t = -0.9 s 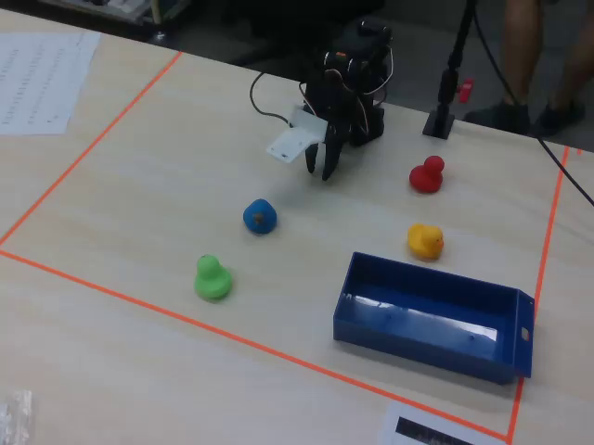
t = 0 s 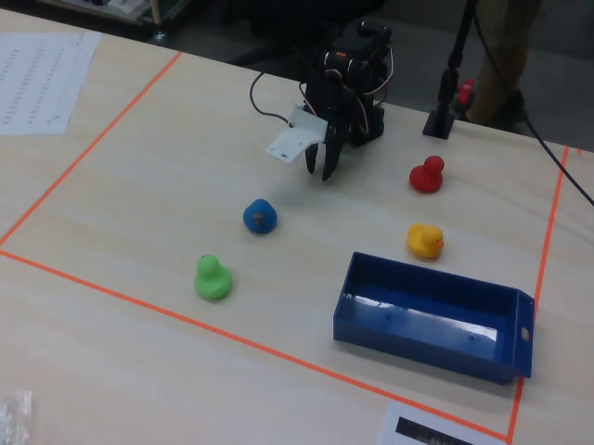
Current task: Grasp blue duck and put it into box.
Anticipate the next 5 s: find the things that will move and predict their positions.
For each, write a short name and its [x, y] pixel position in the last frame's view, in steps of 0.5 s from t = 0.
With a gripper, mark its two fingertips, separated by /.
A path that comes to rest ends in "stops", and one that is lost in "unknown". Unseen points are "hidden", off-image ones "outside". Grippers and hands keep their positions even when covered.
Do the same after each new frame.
blue duck: [260, 216] [260, 216] [260, 216] [260, 216] [260, 216] [260, 216] [260, 216] [258, 208] [255, 197] [272, 201] [367, 259]
gripper: [313, 175]/[321, 179] [313, 175]/[321, 179] [313, 175]/[321, 179] [313, 175]/[321, 179] [311, 175]/[319, 179] [289, 159]/[299, 165] [247, 197]/[273, 219] [244, 204]/[268, 227] [247, 215]/[258, 226] [284, 196]/[287, 200] [402, 267]/[409, 270]

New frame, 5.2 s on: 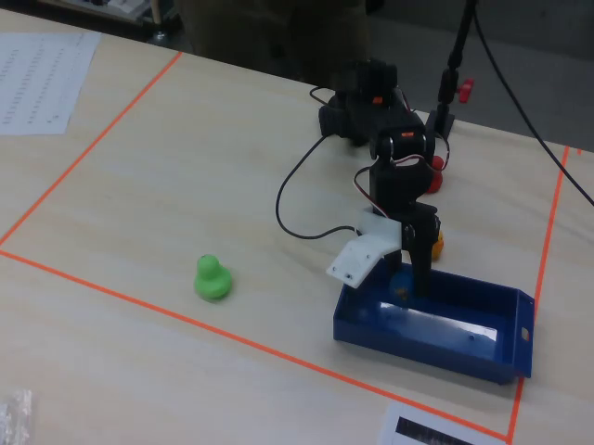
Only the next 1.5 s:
blue duck: [405, 283] [403, 291] [400, 299] [398, 308]
gripper: [401, 291]/[416, 298] [331, 223]/[343, 226] [312, 189]/[312, 189] [315, 175]/[317, 176]

